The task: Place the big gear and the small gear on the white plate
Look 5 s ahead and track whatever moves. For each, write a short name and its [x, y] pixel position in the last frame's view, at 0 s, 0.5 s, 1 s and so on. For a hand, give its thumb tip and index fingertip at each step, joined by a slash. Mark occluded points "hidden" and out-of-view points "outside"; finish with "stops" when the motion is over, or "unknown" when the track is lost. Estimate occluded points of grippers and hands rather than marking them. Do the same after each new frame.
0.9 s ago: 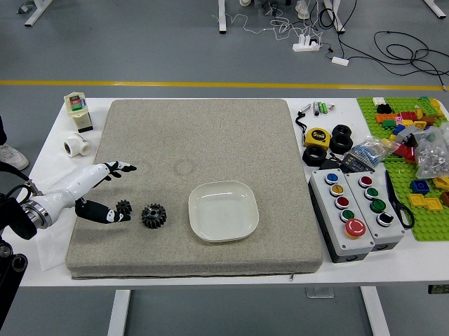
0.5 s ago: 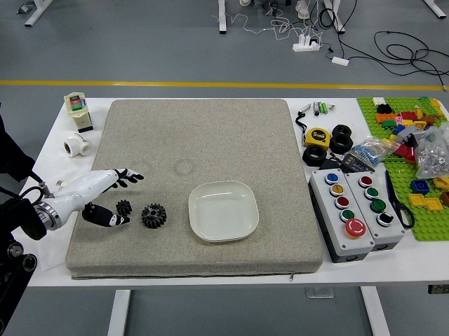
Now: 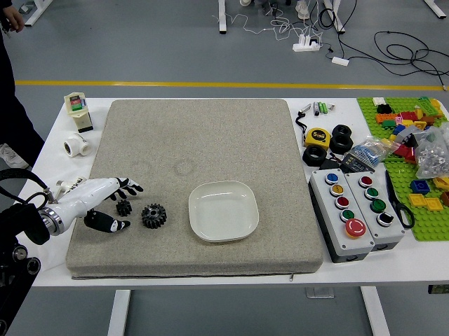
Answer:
small black gear: [124, 207] [122, 209] [124, 201] [157, 180] [209, 204] [250, 224] [246, 223] [243, 222] [240, 221] [236, 220] [234, 219]
big black gear: [154, 216] [154, 216] [154, 216] [154, 216] [154, 216] [154, 215] [154, 210] [154, 206] [155, 202] [155, 197] [166, 195]
white plate: [223, 211] [223, 211] [223, 211] [223, 211] [223, 211] [226, 210] [224, 210] [221, 210] [219, 210] [216, 210] [214, 210]
white and black robot hand: [129, 223]/[142, 190] [124, 219]/[137, 204] [125, 210]/[137, 198] [159, 190]/[170, 178] [210, 215]/[225, 199] [221, 229]/[242, 186] [208, 225]/[226, 186] [194, 221]/[211, 185] [181, 216]/[195, 184] [167, 212]/[179, 184] [167, 209]/[178, 184]
human hand on the left: outside outside [44, 82]/[35, 81] [55, 95]/[47, 94] [48, 109]/[40, 111] [52, 97]/[44, 100] [55, 95]/[49, 97] [58, 92]/[53, 94] [61, 89]/[57, 91] [64, 86]/[61, 88] [59, 91]/[55, 93]
human hand on the right: [16, 29]/[19, 31] [52, 28]/[55, 30] [110, 25]/[112, 27] [127, 30]/[129, 32] [163, 48]/[164, 51] [205, 90]/[208, 100] [205, 98]/[209, 108] [204, 105]/[210, 117] [204, 113]/[211, 125] [203, 121]/[212, 134] [195, 115]/[203, 126]

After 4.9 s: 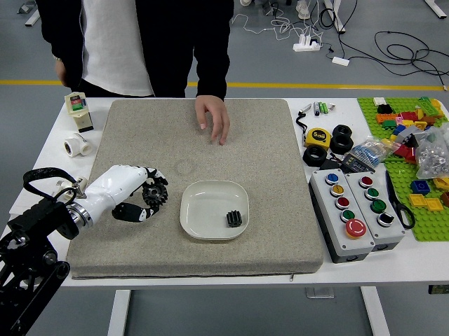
big black gear: [155, 194] [208, 197] [207, 213] stops
white and black robot hand: [156, 209]/[167, 183] [209, 212]/[222, 188] [204, 217]/[224, 175] [172, 181]/[175, 147] [145, 151]/[136, 127] [130, 141]/[126, 136] [94, 127]/[105, 129] [93, 131]/[104, 133] [93, 134]/[103, 136] stops
human hand on the left: [67, 84]/[65, 86] [27, 117]/[18, 120] [6, 115]/[2, 118] outside outside outside outside outside outside outside outside
human hand on the right: [203, 127]/[213, 141] [163, 64]/[166, 67] [72, 34]/[76, 39] outside outside outside outside outside outside outside outside

